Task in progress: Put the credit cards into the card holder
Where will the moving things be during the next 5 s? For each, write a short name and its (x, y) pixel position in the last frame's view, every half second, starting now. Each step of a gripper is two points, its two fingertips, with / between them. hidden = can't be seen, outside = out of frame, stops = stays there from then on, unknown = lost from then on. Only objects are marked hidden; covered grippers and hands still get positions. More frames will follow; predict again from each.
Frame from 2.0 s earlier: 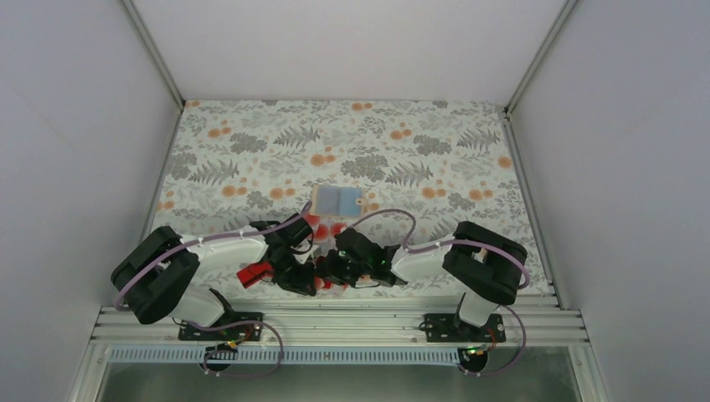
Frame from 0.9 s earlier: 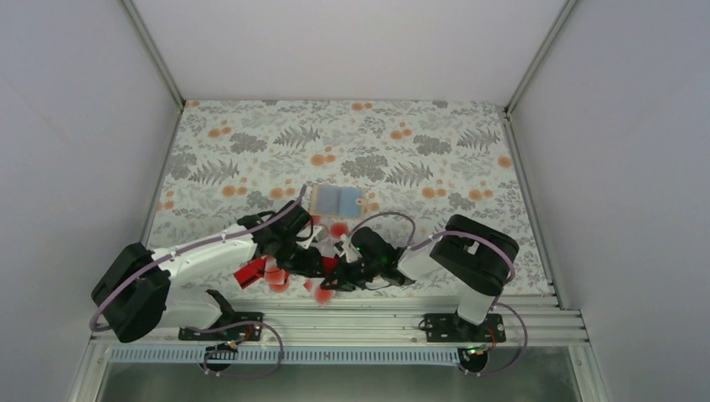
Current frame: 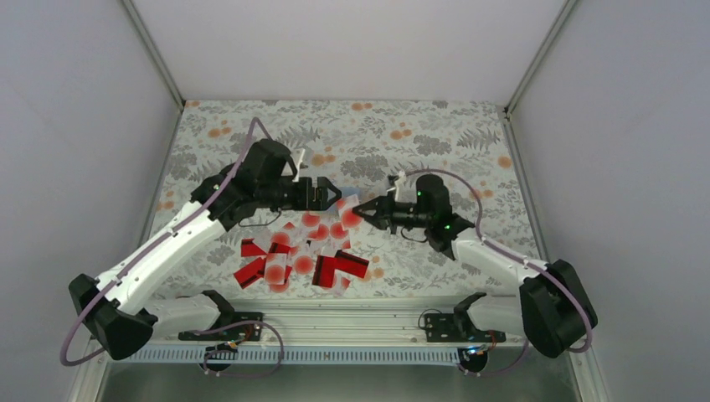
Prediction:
white credit card with red circles: (349, 212) (353, 204) (356, 197) (352, 198) (349, 200) (346, 201) stops
robot's left gripper: (310, 195)/(340, 194) (310, 180)/(328, 176) (304, 194)/(313, 193) (304, 195)/(310, 194) (306, 199)/(312, 199) stops
robot's right gripper: (354, 210)/(354, 210) (366, 187)/(366, 188) (361, 193)/(362, 194) (358, 199)/(358, 199) (354, 201)/(354, 202) (350, 199)/(351, 200) (351, 203)/(352, 203) stops

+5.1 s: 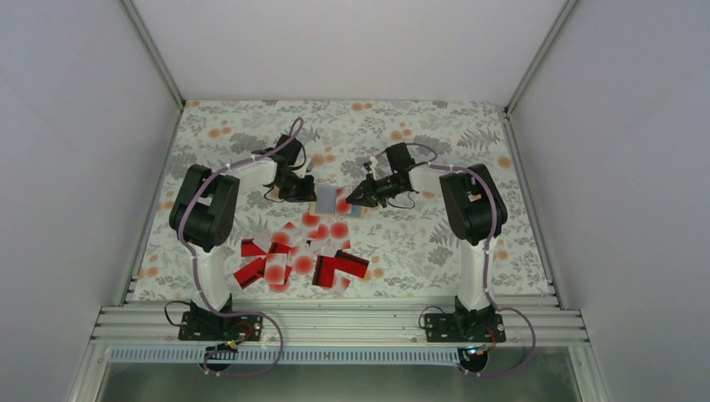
white credit card with red circles: (343, 202) (341, 199) (340, 183) (338, 161) (336, 147) (335, 143) (332, 144) (329, 158) (326, 187) (327, 198) (331, 198)
robot's left gripper: (311, 199)/(316, 199) (304, 195)/(315, 195) (314, 171)/(329, 169) (319, 154)/(326, 151) (325, 152)/(329, 149) (329, 144)/(330, 143) (330, 140)/(330, 140) (322, 159)/(322, 159) (325, 185)/(326, 185) (327, 194)/(327, 194) (332, 195)/(332, 195)
robot's right gripper: (347, 201)/(347, 202) (344, 200)/(345, 200) (345, 179)/(345, 180) (344, 158)/(344, 159) (341, 146)/(341, 147) (339, 145)/(339, 146) (339, 138)/(342, 145) (359, 165)/(370, 173) (358, 183)/(375, 191) (359, 194)/(375, 201) (360, 200)/(373, 206)

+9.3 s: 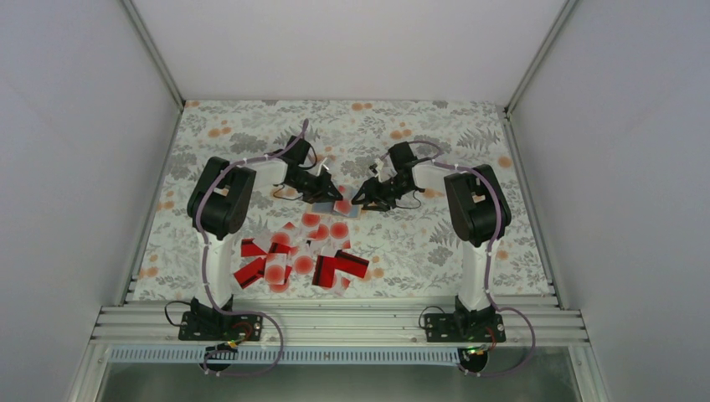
white credit card with red circles: (343, 201) (344, 202) (344, 203) (344, 203) (341, 203) (339, 202) (339, 202) (339, 202) (339, 202) (333, 202) (325, 202)
blue and tan card holder: (335, 201) (335, 201) (334, 201) (334, 201) (332, 200) (331, 200) (330, 200) (329, 199) (329, 199) (323, 199) (315, 200)
robot's left gripper: (342, 199)/(342, 199) (343, 199)/(343, 199) (344, 199)/(344, 199) (344, 204)/(348, 202) (337, 202)/(350, 197) (335, 200)/(357, 196) (334, 200)/(362, 198) (333, 201)/(363, 196) (333, 201)/(364, 197) (324, 201)/(356, 203) (314, 200)/(346, 204)
robot's right gripper: (353, 203)/(362, 208) (352, 203)/(362, 208) (352, 203)/(362, 208) (350, 203)/(361, 209) (352, 204)/(365, 209) (358, 204)/(372, 208) (360, 207)/(374, 212) stops

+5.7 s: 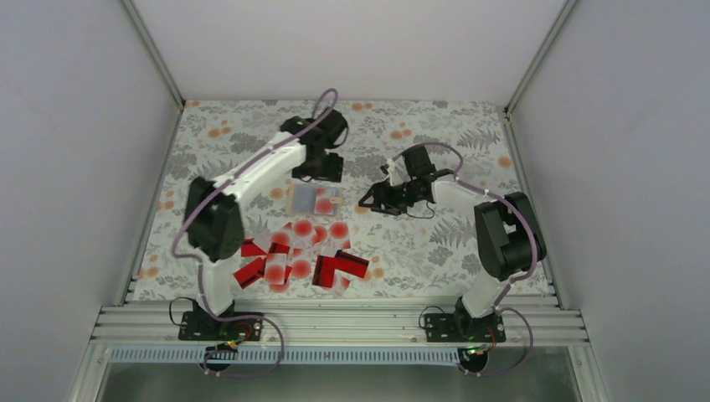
robot's left gripper: (306, 174)/(334, 177) (302, 191)/(307, 191) (311, 191)/(312, 191) (312, 197)/(313, 197) (313, 198)/(314, 198) (314, 198)/(315, 198) (315, 198)/(315, 198) (314, 198)/(315, 198) (313, 198)/(314, 198) (311, 197)/(312, 197) (308, 188)/(310, 188)
robot's right gripper: (359, 204)/(371, 209) (325, 191)/(335, 195) (314, 201)/(325, 205) (320, 201)/(332, 206) (324, 203)/(336, 208) (322, 203)/(334, 209) (320, 201)/(331, 207) (324, 203)/(336, 208) (319, 193)/(332, 199) stops

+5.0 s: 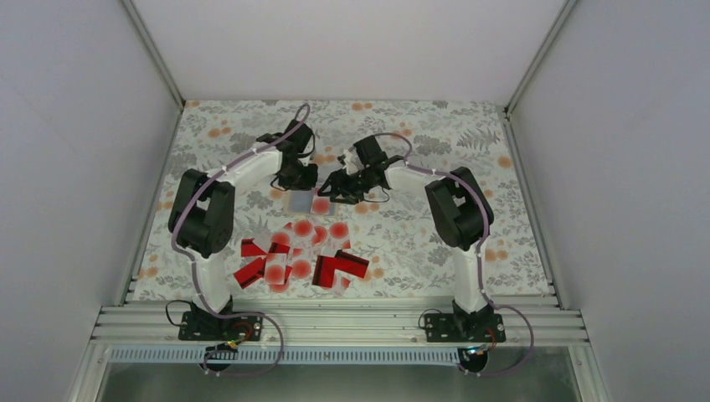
robot's left gripper: (309, 188)/(311, 188) (310, 193)/(320, 193) (310, 201)/(321, 201) (313, 204)/(322, 204) (316, 204)/(323, 204) (317, 204)/(324, 204) (318, 202)/(325, 202) (315, 203)/(323, 203) (311, 203)/(318, 203) (304, 202)/(309, 202) (308, 203)/(312, 203)

